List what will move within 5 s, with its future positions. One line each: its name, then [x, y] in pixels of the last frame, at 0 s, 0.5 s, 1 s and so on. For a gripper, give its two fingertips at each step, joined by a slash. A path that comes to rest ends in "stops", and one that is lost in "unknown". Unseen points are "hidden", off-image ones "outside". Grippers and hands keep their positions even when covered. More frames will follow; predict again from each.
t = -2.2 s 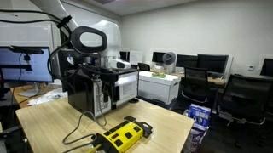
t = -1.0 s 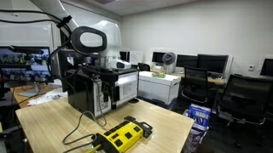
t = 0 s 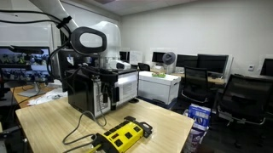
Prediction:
gripper: [112, 110]/[106, 103] [103, 125]/[97, 115] [99, 139]/[94, 127] outside/[86, 137] outside/[84, 149] outside/[99, 151] outside/[101, 151] outside/[100, 151] outside/[77, 146] outside/[75, 147] outside

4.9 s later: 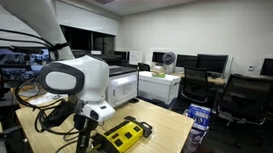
grey power plug: [96, 142] [96, 142] [96, 142] [96, 142] [96, 142] hidden hidden hidden hidden hidden [86, 148]
gripper: outside/[82, 151] outside outside outside/[89, 151] outside outside outside outside outside outside outside/[84, 151]

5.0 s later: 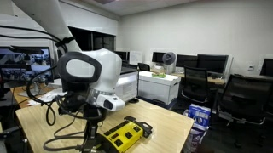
grey power plug: [86, 148] [88, 123] [102, 123] [119, 131] [120, 128] [113, 128] [110, 132] [113, 134] [116, 135] stops
gripper: outside/[84, 151] [89, 130]/[87, 126] [102, 128]/[97, 124] [120, 137]/[114, 134] [123, 134]/[117, 130] [115, 134]/[110, 130] [114, 138]/[108, 134] [114, 140]/[109, 136] [118, 141]/[113, 137] stops

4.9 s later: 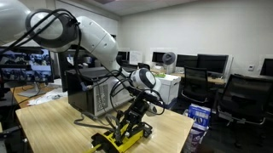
grey power plug: [118, 136] [117, 136] [117, 136] [117, 136] [116, 136] [115, 136] [113, 136] [113, 136] [113, 131] stops
gripper: [120, 141]/[114, 137] [119, 141]/[114, 138] [119, 142]/[113, 138] [119, 142]/[114, 138] [119, 142]/[113, 139] [117, 143]/[112, 139] [116, 142]/[111, 138] [117, 145]/[113, 141] [115, 137]/[112, 134] [110, 140]/[106, 136] [116, 136]/[112, 132]

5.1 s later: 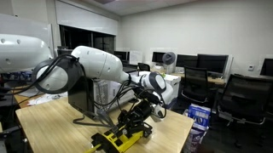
grey power plug: [115, 130] [114, 132] [115, 133] [115, 133] [114, 134] [114, 135] [116, 135] [118, 135] [118, 134] [119, 132] [119, 131]
gripper: [116, 136]/[113, 132] [115, 139]/[112, 135] [116, 140]/[112, 135] [117, 140]/[113, 136] [116, 140]/[112, 136] [115, 141]/[111, 137] [119, 143]/[114, 139] [120, 141]/[116, 137] [120, 140]/[116, 136] [120, 139]/[116, 135] [121, 136]/[117, 133]

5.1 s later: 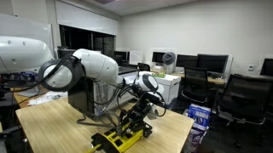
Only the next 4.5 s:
grey power plug: [119, 130] [119, 129] [119, 129] [116, 132] [116, 134] [115, 135] [117, 136] [119, 135] [118, 134] [118, 134]
gripper: [121, 135]/[117, 132] [121, 134]/[116, 130] [121, 134]/[116, 130] [118, 136]/[113, 132] [117, 137]/[113, 134] [117, 140]/[112, 136] [119, 142]/[114, 138] [121, 142]/[116, 138] [121, 138]/[116, 135] [120, 138]/[115, 135]

